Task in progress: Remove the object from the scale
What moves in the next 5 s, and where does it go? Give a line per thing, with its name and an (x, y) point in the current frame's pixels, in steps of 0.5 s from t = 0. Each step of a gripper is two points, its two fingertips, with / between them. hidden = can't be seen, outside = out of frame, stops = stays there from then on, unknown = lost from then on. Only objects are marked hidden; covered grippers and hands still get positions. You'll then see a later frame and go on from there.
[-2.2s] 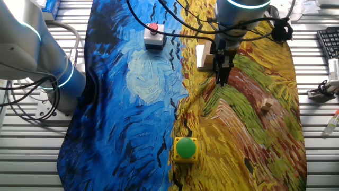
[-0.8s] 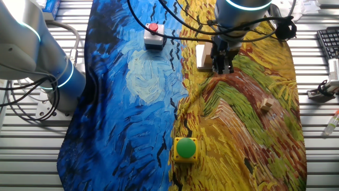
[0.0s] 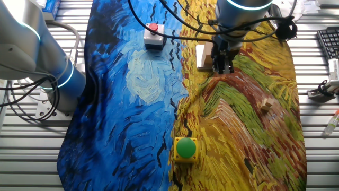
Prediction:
gripper: (216, 70)/(216, 71) (216, 70)/(216, 71) (216, 70)/(216, 71) (219, 63)/(219, 64) (219, 60)/(220, 65) (220, 57)/(222, 68) (221, 57)/(222, 68) (220, 60)/(220, 65) stops

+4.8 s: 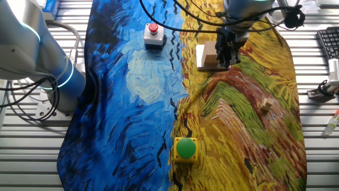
gripper: (219, 60)/(221, 66) (219, 60)/(221, 65) (219, 60)/(221, 65) (219, 60)/(221, 65) (219, 60)/(221, 65) (217, 68)/(218, 73) (218, 66)/(219, 72) (221, 50)/(222, 55) (219, 43)/(219, 48) stops

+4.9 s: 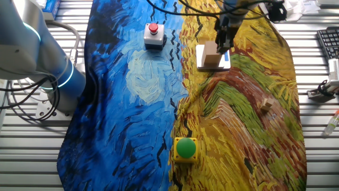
gripper: (219, 42)/(219, 52) (219, 45)/(219, 50) (219, 45)/(220, 50) (218, 45)/(220, 50) (218, 45)/(220, 50) (216, 40)/(217, 45) (216, 33)/(217, 42) (215, 32)/(217, 47) (215, 35)/(216, 50) (215, 38)/(216, 52) (214, 39)/(215, 54)

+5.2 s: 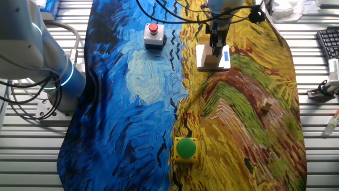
wooden block: (212, 54) (212, 54) (212, 54) (212, 54) (212, 54) (212, 54) (213, 54) (214, 56) (214, 62) (214, 68) (214, 72)
gripper: (214, 40)/(215, 54) (214, 40)/(215, 54) (213, 42)/(215, 56) (213, 42)/(214, 56) (213, 42)/(215, 56) (213, 43)/(215, 56) (214, 43)/(215, 56) (215, 48)/(217, 62) (215, 53)/(218, 67) (214, 58)/(218, 73) (214, 61)/(218, 75)

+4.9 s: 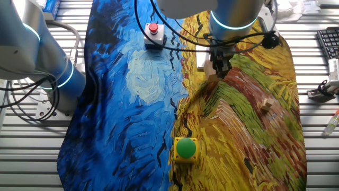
gripper: (214, 60)/(218, 74) (214, 63)/(218, 77) (214, 64)/(218, 78) (213, 65)/(217, 79) (213, 66)/(217, 80) (212, 66)/(217, 80) (212, 66)/(217, 80) (212, 65)/(217, 80) (212, 66)/(217, 81) (212, 61)/(218, 77) (215, 51)/(220, 65)

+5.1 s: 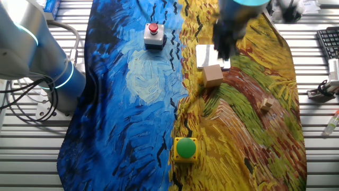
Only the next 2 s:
gripper: (218, 43)/(221, 51) (222, 22)/(222, 22) (222, 14)/(222, 14) (220, 8)/(220, 8) (219, 8)/(219, 8)

